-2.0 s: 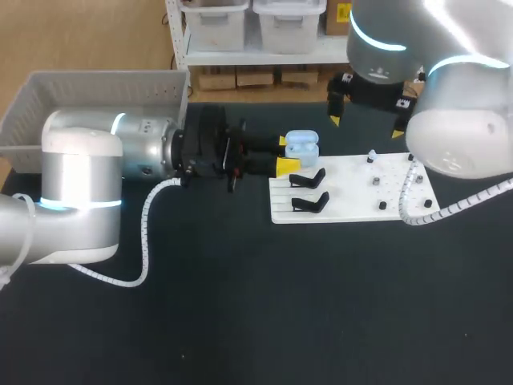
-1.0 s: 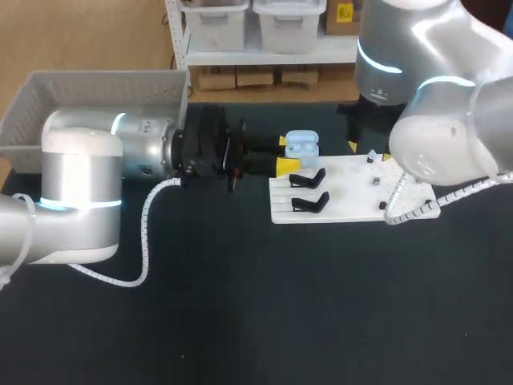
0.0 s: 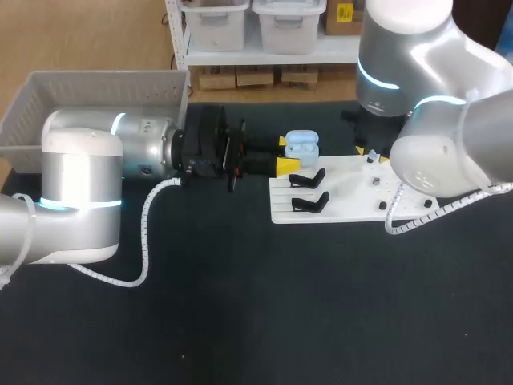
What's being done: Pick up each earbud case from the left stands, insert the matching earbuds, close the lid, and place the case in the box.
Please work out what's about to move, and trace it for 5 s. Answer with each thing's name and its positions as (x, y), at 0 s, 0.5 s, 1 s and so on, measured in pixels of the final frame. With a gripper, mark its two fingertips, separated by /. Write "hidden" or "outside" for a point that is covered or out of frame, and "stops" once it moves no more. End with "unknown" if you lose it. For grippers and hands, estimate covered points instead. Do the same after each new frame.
light blue earbud: (372, 156) (372, 156) (372, 156) (372, 156) (372, 152) (373, 149) (376, 133) (380, 95) (380, 89) (372, 85) (348, 104)
robot's right gripper: (367, 154)/(382, 160) (367, 152)/(381, 159) (367, 153)/(381, 160) (368, 154)/(380, 160) (368, 155)/(379, 160) (370, 155)/(378, 159) (374, 133)/(382, 137) (377, 95)/(387, 97) (376, 87)/(386, 88) (368, 82)/(379, 82) (345, 98)/(356, 97)

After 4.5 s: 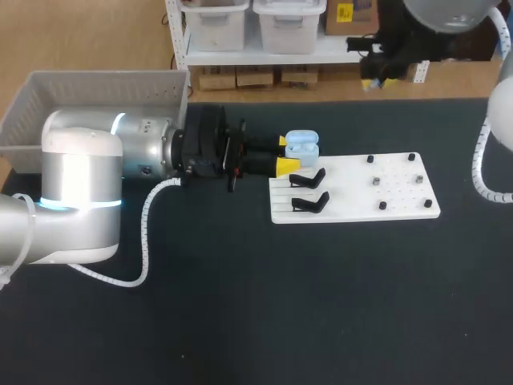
light blue earbud: (372, 85) (348, 104) (324, 123) (305, 138) (302, 139) (299, 140) (298, 141) (297, 142) (297, 142) (296, 145) (295, 148)
robot's right gripper: (368, 82)/(379, 82) (345, 98)/(356, 97) (312, 123)/(322, 120) (296, 135)/(306, 132) (293, 136)/(303, 133) (293, 137)/(302, 134) (291, 141)/(301, 138) (292, 141)/(302, 138) (291, 140)/(301, 137) (291, 143)/(301, 139) (278, 131)/(308, 122)

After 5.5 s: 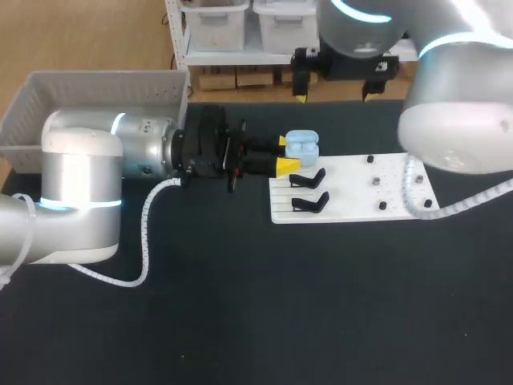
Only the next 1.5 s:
light blue earbud case: (302, 149) (302, 149) (302, 151) (274, 136)
robot's left gripper: (301, 150)/(300, 161) (301, 150)/(300, 161) (301, 150)/(300, 161) (284, 138)/(284, 149)
robot's right gripper: (307, 98)/(364, 97) (306, 124)/(361, 120) (308, 129)/(363, 122) (306, 84)/(366, 79)

